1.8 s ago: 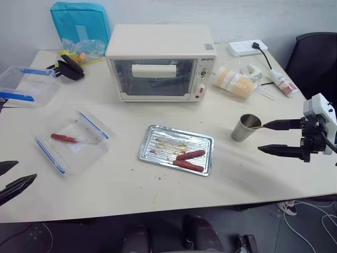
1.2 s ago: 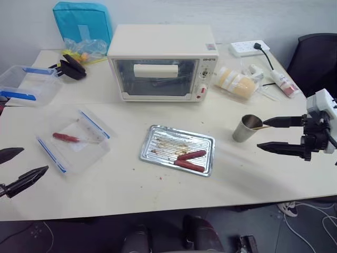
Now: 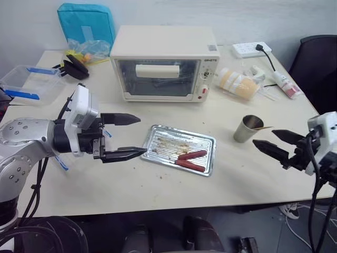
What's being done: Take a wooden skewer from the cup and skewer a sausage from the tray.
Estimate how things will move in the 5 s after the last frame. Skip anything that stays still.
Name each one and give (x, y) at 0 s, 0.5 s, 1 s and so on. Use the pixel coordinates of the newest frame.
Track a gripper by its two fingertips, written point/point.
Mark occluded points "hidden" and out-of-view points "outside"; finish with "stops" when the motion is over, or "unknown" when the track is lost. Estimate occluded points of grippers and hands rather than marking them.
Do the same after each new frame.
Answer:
left gripper: (141, 120)/(147, 150) (141, 119)/(148, 148) (140, 115)/(147, 144) (138, 112)/(146, 141) (139, 110)/(146, 139) (138, 109)/(145, 138) (138, 108)/(145, 137) (137, 106)/(145, 135) (137, 105)/(145, 133) (137, 103)/(146, 132) (138, 102)/(146, 131)
right gripper: (272, 131)/(252, 140) (262, 127)/(243, 136) (266, 131)/(247, 139) (267, 126)/(249, 136) (274, 128)/(255, 137) (271, 126)/(251, 135) (271, 130)/(252, 139) (268, 126)/(248, 135) (265, 121)/(245, 130) (268, 122)/(248, 130) (271, 122)/(251, 131)

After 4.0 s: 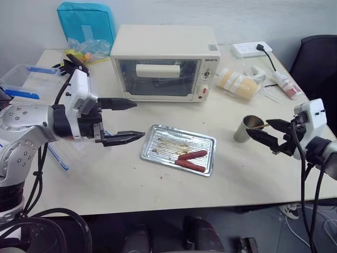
wooden skewer: (256, 128) (258, 128) (259, 128) (259, 128) (258, 128) (258, 129) (256, 127) (253, 123) (239, 113) (216, 103) (194, 94)
metal cup: (250, 129) (250, 129) (250, 129) (250, 129) (250, 129) (250, 129) (247, 127) (241, 125) (238, 123) stops
left gripper: (137, 105)/(145, 133) (137, 103)/(146, 132) (138, 102)/(146, 131) (138, 101)/(146, 130) (138, 101)/(146, 130) (138, 101)/(145, 129) (138, 99)/(146, 128) (138, 98)/(146, 127) (144, 97)/(152, 127) (154, 95)/(163, 126) (163, 93)/(173, 126)
right gripper: (265, 121)/(245, 130) (268, 122)/(248, 130) (271, 122)/(251, 131) (273, 125)/(252, 133) (271, 125)/(251, 133) (267, 124)/(249, 131) (260, 123)/(253, 127) (256, 118)/(253, 120) (248, 105)/(246, 108) (235, 91)/(233, 94) (221, 77)/(219, 80)

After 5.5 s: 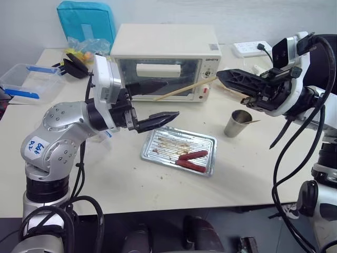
wooden skewer: (190, 87) (186, 90) (178, 89) (140, 141) (143, 145) (146, 141) (148, 137) (147, 135) (145, 142) (143, 149) (146, 147)
red sausage: (190, 166) (190, 166) (190, 166) (190, 166) (190, 166) (190, 166) (190, 166) (189, 166) (191, 162) (198, 145) (192, 145)
red sausage: (193, 155) (193, 155) (193, 155) (193, 155) (193, 155) (193, 155) (193, 155) (192, 154) (193, 157) (193, 162) (193, 161)
left gripper: (168, 83)/(180, 113) (173, 97)/(175, 101) (163, 96)/(165, 101) (125, 143)/(127, 148) (129, 147)/(131, 152) (131, 143)/(134, 148) (134, 139)/(136, 144) (134, 137)/(136, 142) (133, 143)/(135, 148) (128, 149)/(131, 154) (130, 147)/(132, 153)
right gripper: (218, 71)/(216, 74) (214, 71)/(212, 74) (212, 86)/(208, 90) (212, 128)/(211, 147) (206, 141)/(205, 157) (202, 149)/(200, 164) (198, 158)/(195, 172) (196, 164)/(195, 169) (197, 160)/(196, 166) (209, 142)/(207, 149) (203, 142)/(202, 149)

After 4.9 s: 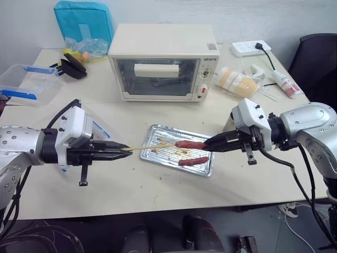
wooden skewer: (146, 148) (146, 147) (147, 146) (148, 145) (146, 143) (149, 142) (155, 140) (156, 145) (125, 103) (66, 126) (73, 136)
red sausage: (192, 145) (192, 144) (191, 144) (189, 144) (187, 143) (186, 142) (180, 140) (174, 145) (142, 91) (68, 114) (73, 128)
left gripper: (131, 148)/(133, 153) (130, 147)/(132, 152) (130, 146)/(132, 151) (132, 144)/(134, 150) (130, 143)/(132, 148) (132, 142)/(133, 148) (139, 139)/(141, 144) (140, 144)/(142, 149) (113, 113)/(116, 117) (64, 133)/(68, 133) (69, 139)/(74, 139)
right gripper: (203, 142)/(202, 149) (203, 142)/(201, 149) (202, 141)/(200, 148) (200, 142)/(198, 148) (198, 141)/(197, 148) (197, 139)/(195, 146) (192, 138)/(191, 144) (186, 139)/(187, 149) (204, 115)/(203, 130) (201, 107)/(201, 121) (199, 104)/(198, 119)

